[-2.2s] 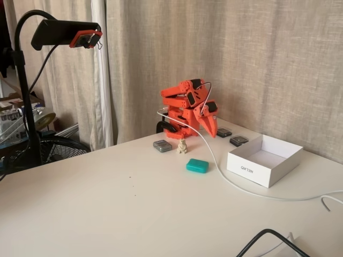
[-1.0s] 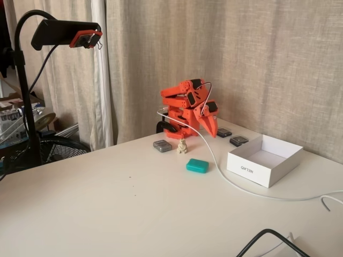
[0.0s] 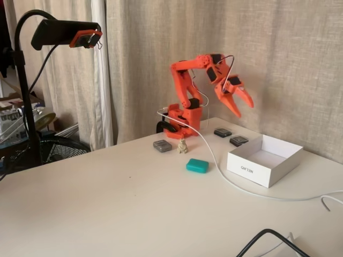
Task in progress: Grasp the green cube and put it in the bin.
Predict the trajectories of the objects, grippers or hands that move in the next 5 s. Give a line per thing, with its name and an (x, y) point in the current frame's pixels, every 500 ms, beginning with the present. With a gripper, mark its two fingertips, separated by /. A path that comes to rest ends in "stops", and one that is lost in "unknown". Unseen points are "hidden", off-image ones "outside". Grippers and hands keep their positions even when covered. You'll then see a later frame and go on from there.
gripper: (241, 118)/(252, 111) (254, 93)/(268, 73) (237, 108)/(241, 106) (202, 140)/(191, 156) (196, 153)/(184, 171) (201, 159)/(193, 178) (201, 161)/(194, 180) (197, 162)/(191, 176) (197, 161)/(193, 170) (197, 162)/(193, 171) (200, 167)/(197, 175)

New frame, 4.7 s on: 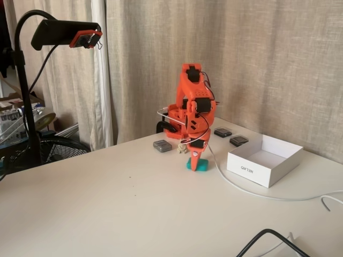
teal rounded case: (197, 164) (206, 172) (225, 181) (232, 184) (232, 184) (232, 184) (231, 184) (230, 183) (246, 187) (255, 189) (255, 189)
gripper: (198, 163)/(194, 172) (205, 171)/(204, 177) (241, 148)/(241, 148) (222, 165)/(232, 166) (217, 173)/(237, 180) (220, 182)/(242, 191) (215, 180)/(233, 192) (215, 181)/(221, 185) (213, 181)/(217, 183) (216, 185)/(216, 185) (246, 167)/(269, 155)

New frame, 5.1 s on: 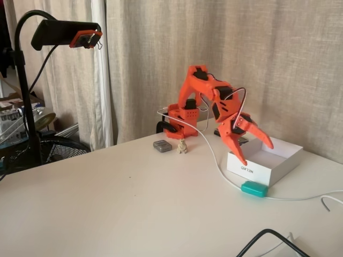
long white cable: (240, 188) (240, 188) (237, 192) (236, 193) (235, 193) (235, 193) (234, 193) (234, 194) (233, 195) stops
gripper: (247, 164)/(272, 152) (234, 171)/(273, 176) (235, 190)/(269, 194) (222, 186)/(238, 193) (219, 181)/(223, 182) (214, 174)/(233, 183) (222, 165)/(257, 164) (230, 179)/(266, 188) (226, 193)/(259, 200) (229, 188)/(260, 196) (228, 183)/(258, 192)

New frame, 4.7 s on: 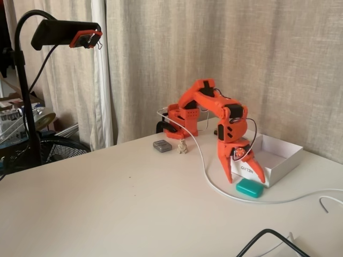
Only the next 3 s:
teal rounded case: (250, 188) (250, 188) (249, 188) (239, 182) (229, 177) stops
gripper: (229, 184)/(259, 192) (229, 187)/(257, 195) (228, 191)/(255, 198) (225, 185)/(234, 188) (212, 168)/(223, 173) (214, 157)/(246, 163) (213, 171)/(244, 183)

